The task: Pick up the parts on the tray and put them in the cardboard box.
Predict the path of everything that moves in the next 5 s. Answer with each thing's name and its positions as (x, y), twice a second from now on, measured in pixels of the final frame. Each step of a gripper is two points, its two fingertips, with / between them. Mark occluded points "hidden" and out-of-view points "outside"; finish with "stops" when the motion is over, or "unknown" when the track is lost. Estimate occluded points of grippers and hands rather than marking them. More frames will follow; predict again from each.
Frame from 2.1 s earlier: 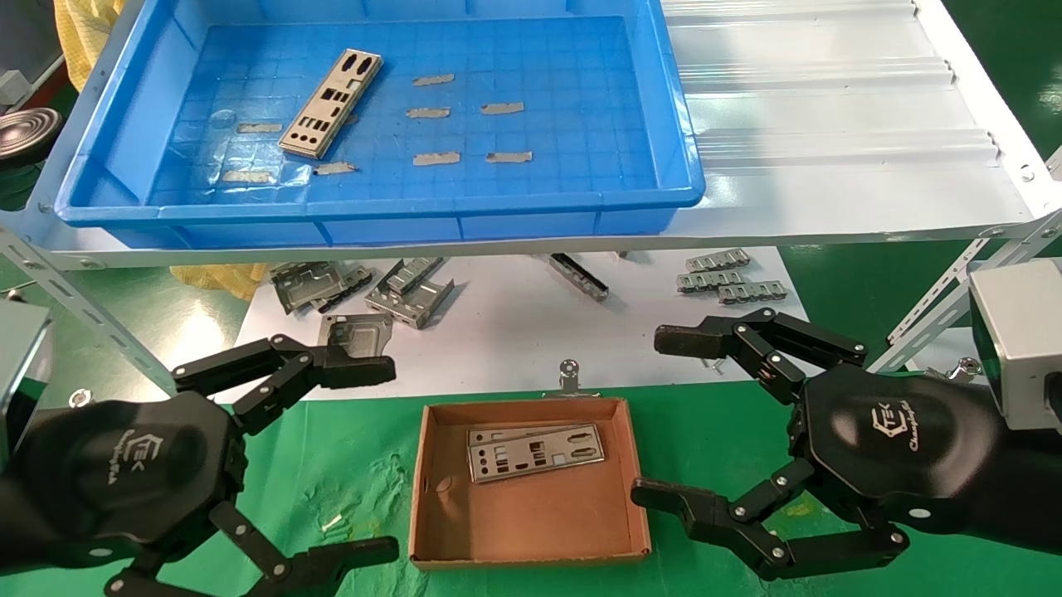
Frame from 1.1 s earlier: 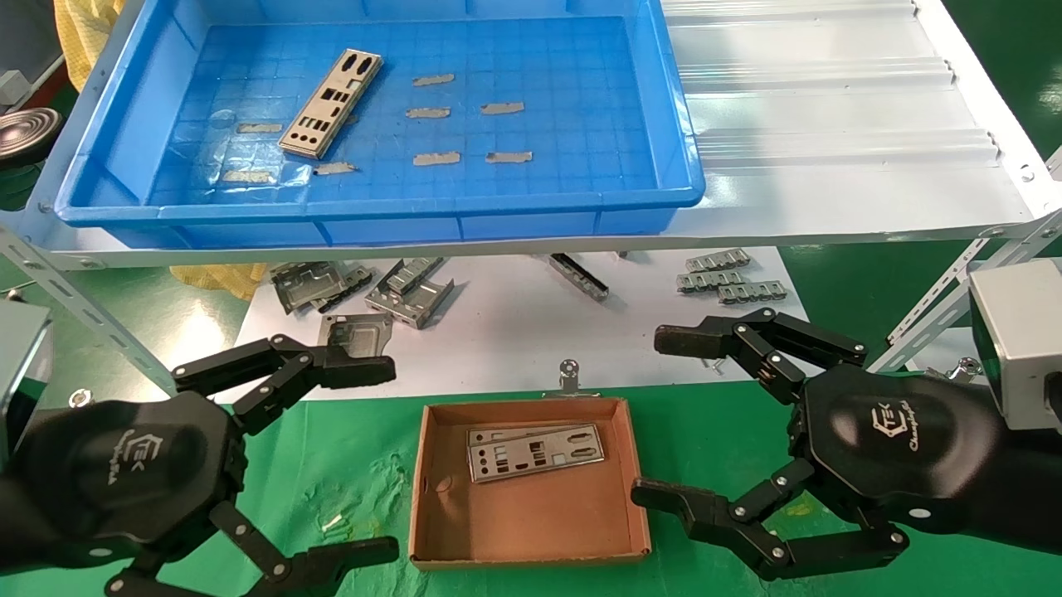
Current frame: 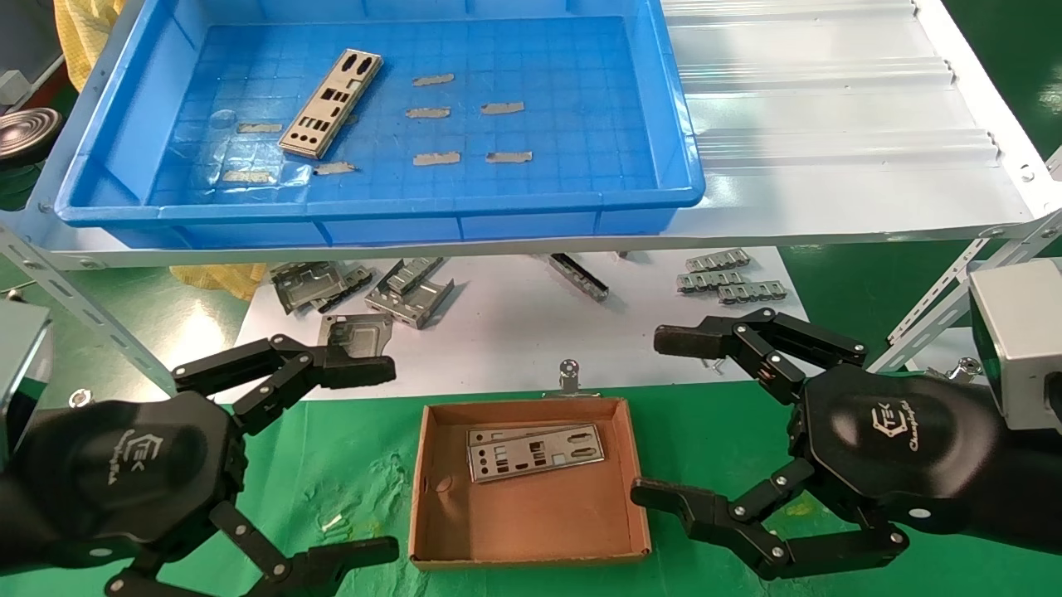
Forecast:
robot's left gripper: (384, 532)/(383, 388) (384, 532)/(383, 388) (384, 532)/(383, 388) (384, 532)/(383, 388) (384, 532)/(383, 388) (384, 527)/(383, 384) (398, 249)/(368, 152) (382, 55)/(327, 4) (368, 64)/(309, 28) (373, 76)/(316, 47) (373, 79)/(321, 54)
robot's right gripper: (642, 489)/(654, 336) (635, 477)/(647, 343) (621, 443)/(629, 364) (617, 413)/(620, 389) (617, 405)/(618, 397) (617, 404)/(618, 397) (617, 405)/(618, 397) (617, 419)/(621, 384) (624, 454)/(634, 357) (638, 482)/(650, 340) (643, 490)/(655, 336)

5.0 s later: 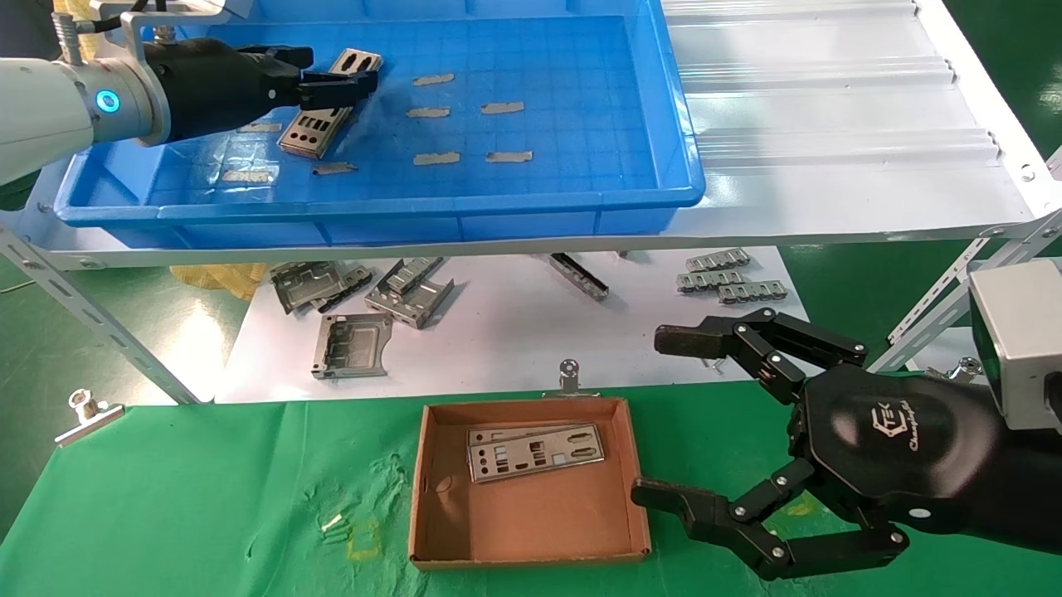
perforated metal I/O plate: (330, 101) (330, 101) (329, 74) (328, 44) (381, 69) (475, 207) (522, 387) (526, 453) stops
robot's left gripper: (373, 79)/(320, 54) (369, 71)/(334, 55) (357, 53)/(336, 43) outside outside (521, 153)/(512, 126) (564, 383)/(563, 351) (562, 476)/(566, 449) (562, 458)/(565, 429) (555, 432)/(549, 380) (539, 430)/(526, 359)

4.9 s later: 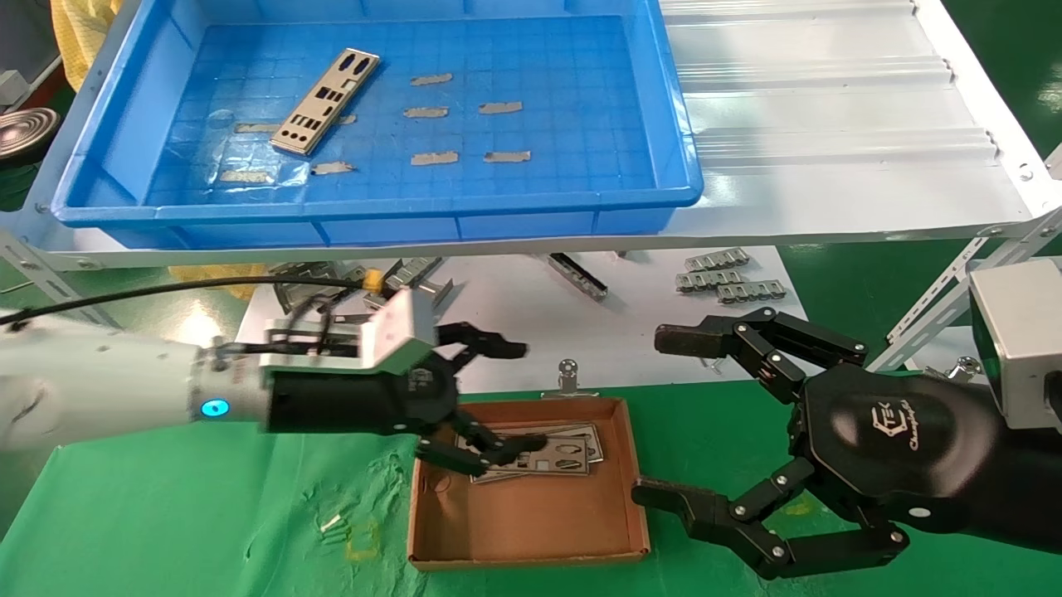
robot's left gripper: (541, 431)/(529, 361) (512, 415)/(495, 336) (470, 411)/(452, 324) (425, 442)/(411, 336) (386, 526)/(385, 385) (381, 542)/(382, 394) (383, 534)/(383, 389) stops

